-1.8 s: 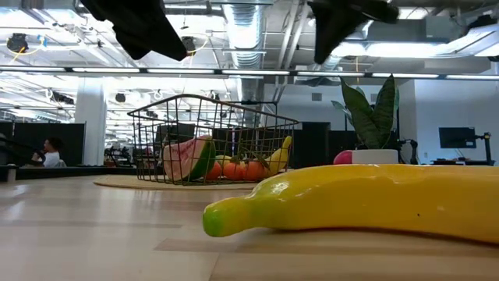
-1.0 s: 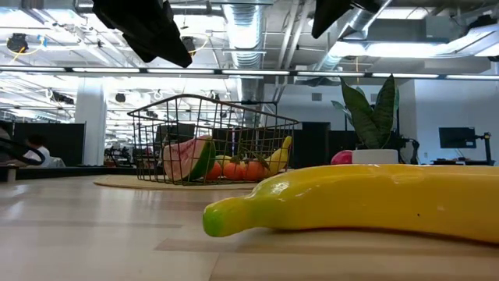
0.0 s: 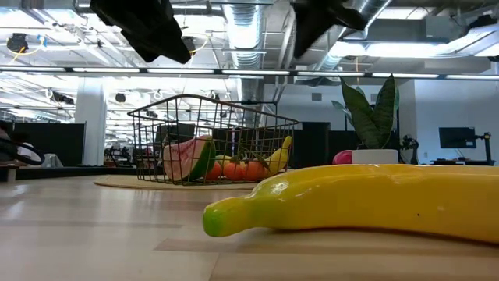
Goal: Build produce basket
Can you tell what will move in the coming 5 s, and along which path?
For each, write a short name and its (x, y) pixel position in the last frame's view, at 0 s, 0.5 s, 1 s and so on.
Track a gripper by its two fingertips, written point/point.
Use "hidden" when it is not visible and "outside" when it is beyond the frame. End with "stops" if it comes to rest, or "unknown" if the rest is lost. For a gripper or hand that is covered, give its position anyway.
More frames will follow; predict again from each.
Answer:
robot's left gripper: (184, 60)/(184, 60) (183, 60)/(183, 60) (188, 67)/(188, 67) (198, 75)/(198, 75) (248, 60)/(248, 60) (240, 76)/(240, 76) (234, 83)/(234, 83) stops
robot's right gripper: (296, 58)/(296, 58) (335, 69)/(335, 69) (346, 61)/(346, 61) (329, 70)/(329, 70) (287, 54)/(287, 54) (316, 79)/(316, 79) (319, 124)/(319, 124) (311, 126)/(311, 126) (305, 127)/(305, 127) (304, 135)/(304, 135) (318, 135)/(318, 135)

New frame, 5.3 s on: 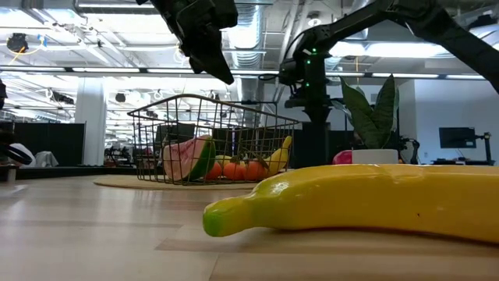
red pomegranate: (349, 165) (349, 165) (349, 165) (349, 165) (349, 165) (343, 165) (330, 165) (316, 165) (315, 165) (322, 165) (331, 164)
robot's right gripper: (318, 135)/(318, 135) (324, 136)/(324, 136) (332, 137)/(332, 137) (349, 139)/(349, 139) (368, 157)/(368, 157) (356, 167)/(356, 167) (334, 167)/(334, 167) (316, 155)/(316, 155) (294, 127)/(294, 127) (293, 151)/(293, 151) (322, 158)/(322, 158)

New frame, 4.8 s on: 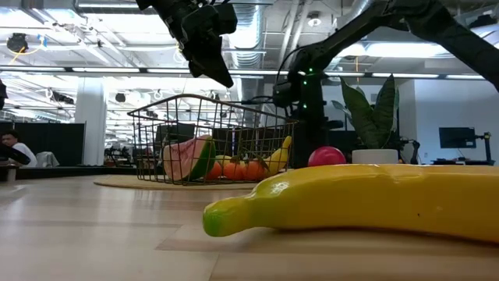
red pomegranate: (327, 165) (337, 164) (344, 164) (337, 165) stops
wire basket: (212, 142) (205, 141) (199, 140) (197, 140) (197, 140) (197, 140) (197, 140) (197, 140) (197, 140) (188, 139) (176, 139)
flat wooden board: (195, 183) (195, 183) (195, 183) (195, 183) (195, 183) (195, 183) (195, 183) (195, 183) (195, 183) (186, 182) (175, 182)
watermelon slice: (189, 159) (173, 159) (164, 158) (161, 158) (161, 158) (161, 158) (161, 158) (161, 158) (161, 158) (154, 158) (146, 157)
robot's right gripper: (316, 159)/(316, 159) (319, 156)/(319, 156) (323, 152)/(323, 152) (323, 133)/(323, 133) (332, 115)/(332, 115) (325, 146)/(325, 146) (326, 146)/(326, 146) (329, 144)/(329, 144) (316, 129)/(316, 129) (317, 141)/(317, 141) (325, 145)/(325, 145)

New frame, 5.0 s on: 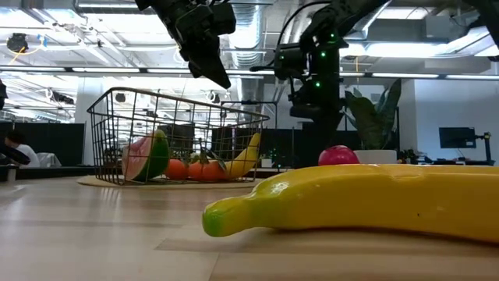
red pomegranate: (338, 165) (338, 165) (338, 165) (344, 165) (350, 165) (356, 165) stops
robot's left gripper: (228, 87)/(228, 87) (228, 87)/(228, 87) (228, 87)/(228, 87) (228, 87)/(228, 87) (228, 87)/(228, 87) (245, 67)/(245, 67) (276, 69)/(276, 69) (303, 76)/(303, 76) (323, 110)/(323, 110) (319, 124)/(319, 124) (329, 134)/(329, 134)
robot's right gripper: (325, 145)/(325, 145) (337, 144)/(337, 144) (327, 140)/(327, 140) (338, 154)/(338, 154) (349, 152)/(349, 152) (373, 103)/(373, 103) (405, 104)/(405, 104) (409, 121)/(409, 121) (401, 133)/(401, 133) (387, 124)/(387, 124) (381, 133)/(381, 133)

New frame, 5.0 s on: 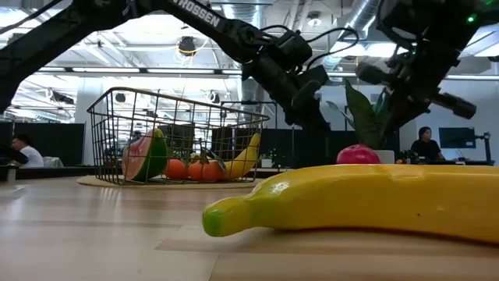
red pomegranate: (359, 165) (359, 165) (358, 165) (357, 165) (353, 164) (347, 164) (338, 155) (322, 130) (302, 94) (264, 87) (222, 85)
robot's left gripper: (329, 134)/(329, 134) (328, 154)/(328, 154) (331, 158)/(331, 158) (324, 157)/(324, 157) (325, 166)/(325, 166) (332, 162)/(332, 162) (331, 150)/(331, 150) (313, 137)/(313, 137) (299, 94)/(299, 94) (246, 93)/(246, 93) (204, 87)/(204, 87)
robot's right gripper: (381, 133)/(381, 133) (373, 146)/(373, 146) (374, 162)/(374, 162) (377, 159)/(377, 159) (375, 161)/(375, 161) (359, 157)/(359, 157) (346, 146)/(346, 146) (332, 120)/(332, 120) (308, 88)/(308, 88) (271, 71)/(271, 71) (232, 66)/(232, 66)

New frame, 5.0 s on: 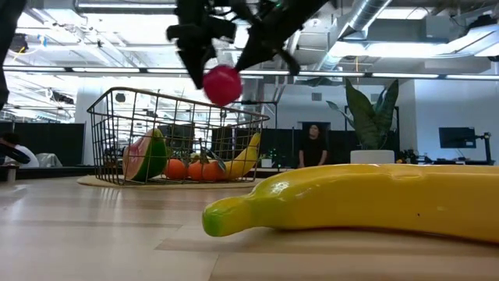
red pomegranate: (222, 85) (207, 111) (192, 138) (182, 147) (172, 152) (163, 158) stops
watermelon slice: (145, 156) (145, 156) (145, 156) (141, 157) (136, 157) (131, 158) stops
robot's left gripper: (204, 87)/(204, 87) (169, 117)/(169, 117) (173, 134)/(173, 134) (173, 131)/(173, 131) (167, 40)/(167, 40) (122, 18)/(122, 18) (116, 24)/(116, 24) stops
robot's right gripper: (232, 66)/(232, 66) (197, 88)/(197, 88) (202, 104)/(202, 104) (206, 104)/(206, 104) (258, 47)/(259, 47) outside outside/(395, 2) (373, 52)/(379, 66) (397, 68)/(415, 116) (457, 104)/(462, 145) outside

